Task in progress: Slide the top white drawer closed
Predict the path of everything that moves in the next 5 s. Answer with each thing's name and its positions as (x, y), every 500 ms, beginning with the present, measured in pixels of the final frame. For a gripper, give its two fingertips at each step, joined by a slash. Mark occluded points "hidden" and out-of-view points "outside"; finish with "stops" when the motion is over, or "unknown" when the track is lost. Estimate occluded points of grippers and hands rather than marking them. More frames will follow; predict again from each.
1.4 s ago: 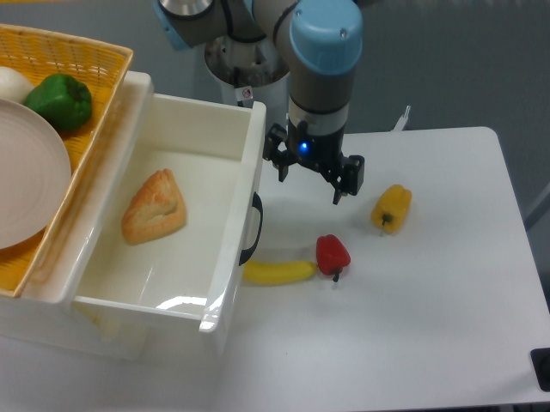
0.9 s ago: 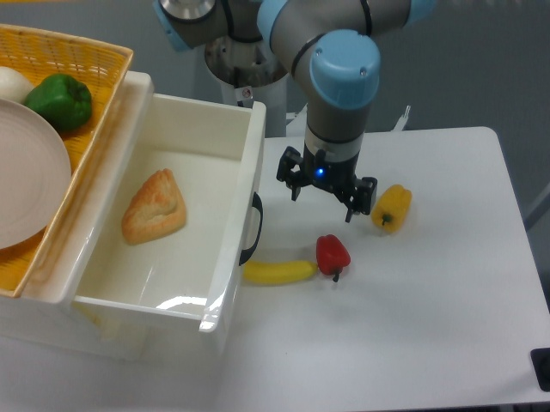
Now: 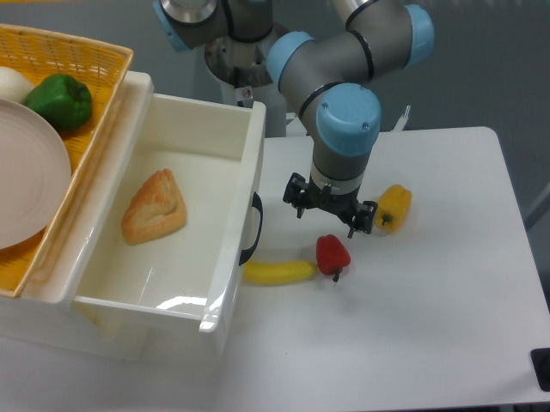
white drawer with black handle: (168, 216) (168, 216) (168, 216) (168, 216) (168, 216) (164, 216) (157, 214) (148, 213) (136, 211) (124, 209) (110, 207)
triangular bread pastry: (155, 209) (155, 209) (155, 209) (155, 209) (155, 209) (151, 209) (145, 208) (137, 206) (125, 204) (113, 202) (100, 200)
gripper: (349, 231)/(303, 214) (348, 238)/(303, 220) (344, 247)/(296, 237) (337, 251)/(290, 242) (326, 257)/(279, 246) (321, 258)/(274, 247) (312, 260)/(265, 247) (302, 261)/(256, 247) (288, 262)/(242, 247) (275, 263)/(229, 247) (258, 263)/(212, 244)

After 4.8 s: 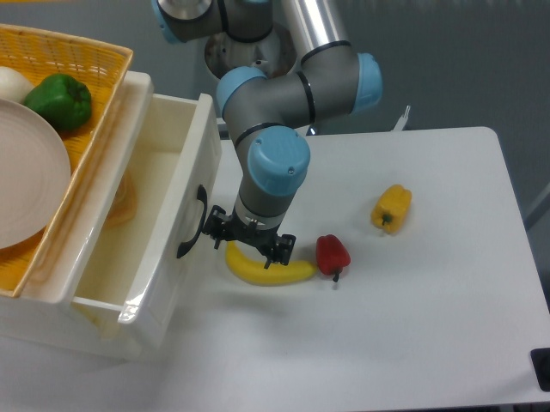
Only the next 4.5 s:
white drawer with black handle: (116, 208) (103, 206) (91, 204) (83, 203) (80, 203) stops
triangular bread pastry: (106, 201) (94, 199) hidden hidden hidden hidden hidden hidden hidden hidden
gripper: (265, 263)/(219, 245) (251, 264)/(206, 244) (238, 264)/(194, 243) (229, 264)/(185, 241) (224, 262)/(180, 240) (223, 262)/(179, 239) (223, 263)/(179, 239) (242, 264)/(197, 242) (291, 256)/(244, 236) (344, 249)/(300, 225)

